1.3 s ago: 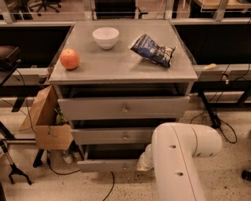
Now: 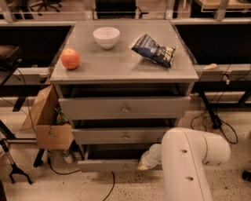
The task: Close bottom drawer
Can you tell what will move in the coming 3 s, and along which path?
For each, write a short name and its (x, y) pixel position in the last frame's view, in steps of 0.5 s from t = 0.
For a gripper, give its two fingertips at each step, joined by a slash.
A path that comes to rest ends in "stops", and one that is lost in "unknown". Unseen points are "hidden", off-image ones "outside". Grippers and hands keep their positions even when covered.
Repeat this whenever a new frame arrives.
gray drawer with knob: (121, 159) (121, 157) (122, 156) (123, 154) stops
robot gripper: (138, 169)/(144, 163) (139, 173)/(142, 160) (140, 177)/(141, 157) (140, 178)/(140, 154) (138, 175)/(140, 153) (139, 175)/(141, 152) (141, 175)/(144, 152)

